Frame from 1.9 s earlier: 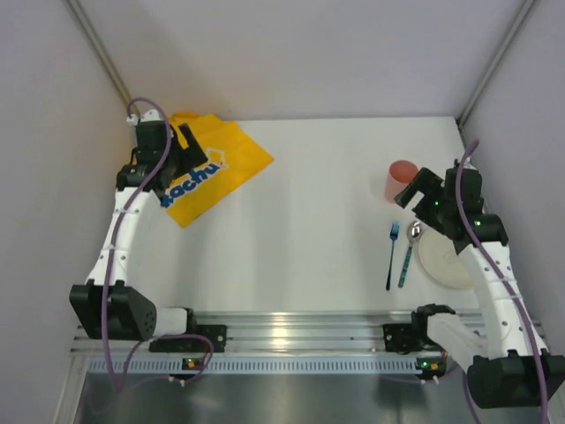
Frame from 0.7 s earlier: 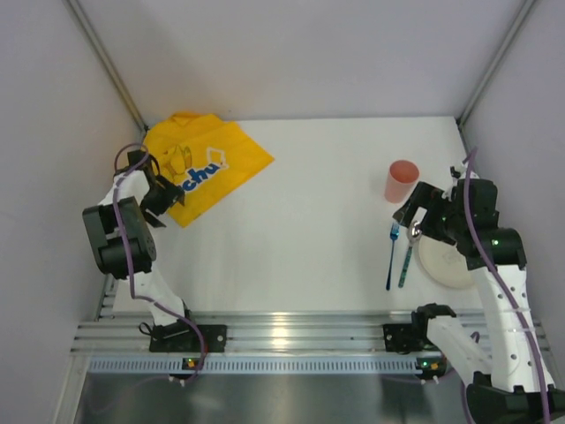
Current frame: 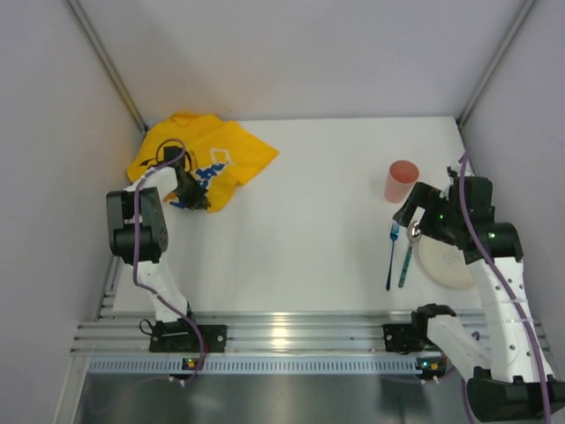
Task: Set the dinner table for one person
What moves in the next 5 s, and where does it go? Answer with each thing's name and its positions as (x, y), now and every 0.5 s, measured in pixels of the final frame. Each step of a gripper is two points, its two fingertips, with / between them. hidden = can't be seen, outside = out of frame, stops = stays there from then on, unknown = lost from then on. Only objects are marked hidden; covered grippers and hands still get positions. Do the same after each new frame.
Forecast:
yellow Pikachu placemat: (200, 160) (217, 163) (224, 164) (224, 164) (235, 172) (259, 189) (282, 204) (297, 213) (297, 213) (297, 213) (292, 218)
robot's left gripper: (208, 207)/(208, 207) (283, 204)/(309, 196) (244, 183)/(272, 171) (210, 228)/(240, 213) (192, 247)/(221, 229) (196, 246)/(226, 229) (215, 234)/(243, 219) (221, 234)/(249, 221) (227, 240)/(254, 229) (228, 248)/(255, 240) (222, 259)/(249, 249)
robot's right gripper: (396, 216)/(427, 228) (397, 218)/(429, 230) (348, 203)/(374, 211) (287, 182)/(313, 186) (283, 194)/(294, 195) (310, 216)/(310, 216) (367, 233)/(367, 233) (366, 237)/(394, 232) (386, 176)/(416, 177) (375, 183)/(395, 184) (384, 183)/(387, 183)

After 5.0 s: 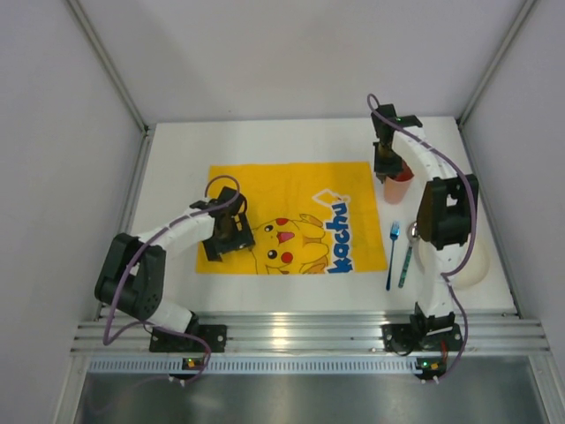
pink cup: (398, 182) (372, 169) (360, 173) stops
blue fork: (392, 254) (392, 254) (392, 254) (392, 254) (392, 254) (392, 254) (392, 254) (391, 202) (378, 191) (362, 193) (319, 199)
robot's left gripper: (222, 259)/(249, 249) (221, 226)/(250, 214) (203, 244)/(232, 230) (199, 252)/(229, 238) (210, 256)/(239, 244) (209, 261)/(237, 249) (208, 262)/(236, 249) (237, 236)/(264, 227) (349, 188)/(366, 190) (370, 211)/(370, 211) (263, 218)/(263, 218)
robot's right gripper: (385, 182)/(387, 182) (358, 168)/(360, 168) (334, 181)/(349, 181) (338, 153)/(366, 152) (390, 239)/(417, 246) (394, 247)/(398, 249) (393, 247)/(395, 247) (394, 192)/(395, 193) (379, 180)/(380, 180) (373, 181)/(375, 182) (365, 180)/(395, 193)

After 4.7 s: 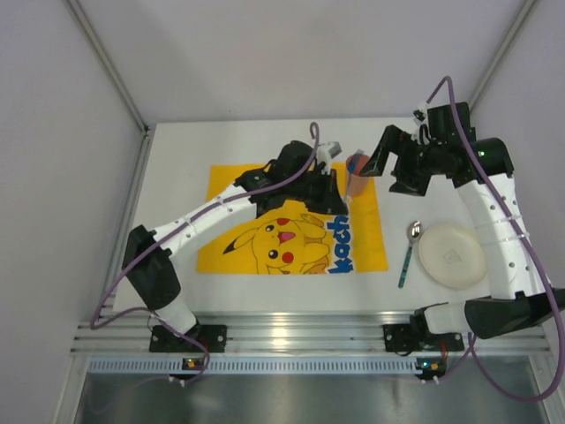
blue fork: (347, 191) (301, 204) (255, 217) (231, 225) (226, 229) stops
cream plate: (452, 255) (452, 255) (452, 255) (452, 255) (452, 255) (452, 255) (452, 255) (455, 255) (432, 212) (371, 107) (329, 151)
robot's left gripper: (345, 211)/(345, 211) (248, 224)/(248, 224) (241, 225)/(241, 225) (233, 237)/(234, 235) (205, 241)/(223, 227) (215, 231)/(236, 219) (221, 244)/(244, 234) (218, 246)/(241, 236) (215, 244)/(239, 235) (202, 228)/(227, 219) (180, 233)/(206, 221)
robot's right gripper: (361, 174)/(390, 188) (364, 188)/(395, 201) (365, 194)/(396, 204) (364, 196)/(395, 205) (367, 204)/(399, 212) (404, 250)/(436, 261) (405, 245)/(432, 255) (428, 246)/(428, 246) (442, 210)/(443, 210) (332, 108)/(333, 108) (257, 216)/(257, 216)

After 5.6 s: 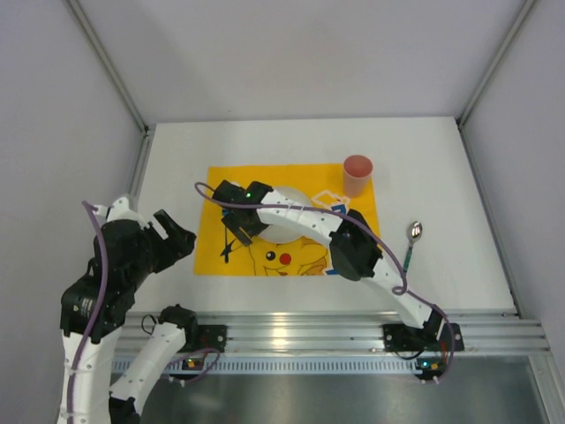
pink cup: (357, 176) (357, 176) (357, 176) (357, 176) (357, 176) (357, 176) (357, 176) (354, 176) (346, 176) (338, 176) (352, 183)
spoon with green handle: (409, 253) (409, 253) (409, 253) (410, 253) (415, 241) (427, 148) (392, 95) (325, 174) (333, 210) (335, 219) (335, 221)
robot's left gripper: (167, 248)/(193, 234) (179, 246)/(207, 235) (195, 245)/(221, 235) (195, 252)/(220, 242) (196, 255)/(220, 244) (201, 249)/(226, 238) (200, 235)/(226, 224) (186, 244)/(213, 232) (179, 253)/(204, 238) stops
robot's right gripper: (251, 240)/(270, 223) (345, 132)/(385, 128) (393, 242)/(423, 254) (396, 255)/(414, 265) (410, 259)/(410, 259) (433, 139)/(434, 139) (393, 69)/(394, 69) (328, 198)/(329, 198) (336, 221)/(336, 221) (328, 224)/(342, 224) (320, 192)/(337, 193)

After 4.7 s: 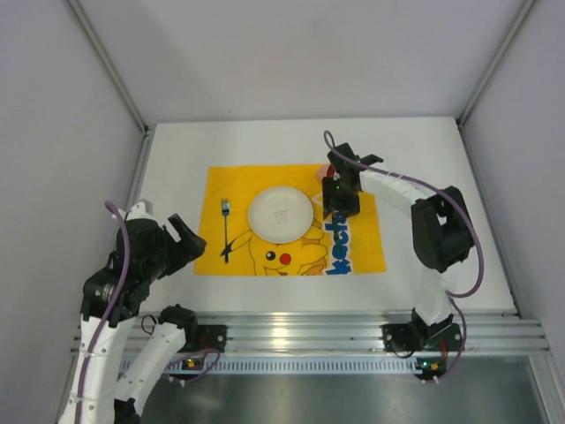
pink cup: (336, 176) (365, 189) (370, 184) (367, 183) (369, 179) (371, 143) (369, 181) (363, 179) stops
robot's left gripper: (178, 257)/(204, 241) (181, 256)/(207, 241) (181, 257)/(207, 243) (181, 256)/(208, 242) (182, 255)/(208, 241) (183, 259)/(209, 246) (184, 261)/(210, 249) (182, 265)/(208, 253) (182, 262)/(210, 250) (186, 232)/(214, 223) (182, 238)/(211, 233)
robot's right gripper: (326, 217)/(342, 217) (324, 182)/(341, 184) (377, 190)/(394, 197) (365, 184)/(379, 192) (366, 189)/(370, 192) (361, 143)/(362, 144) (359, 190)/(360, 190) (347, 191)/(364, 188) (348, 167)/(366, 164) (361, 152)/(394, 150) (391, 224)/(415, 240)

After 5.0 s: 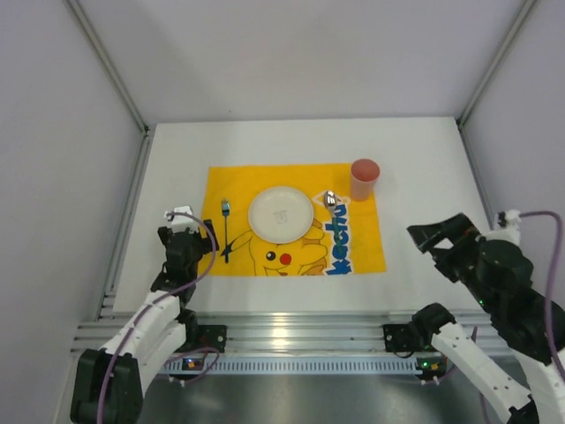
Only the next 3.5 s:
robot's left gripper: (181, 235)/(210, 230) (180, 222)/(209, 218) (177, 223)/(206, 219) (187, 211)/(215, 209) stops
robot's right gripper: (411, 226)/(432, 246) (407, 211)/(437, 228) (367, 231)/(390, 232) (378, 246)/(400, 246) (378, 207)/(411, 208) (396, 207)/(426, 207) (395, 197)/(425, 197) (395, 195)/(426, 195)

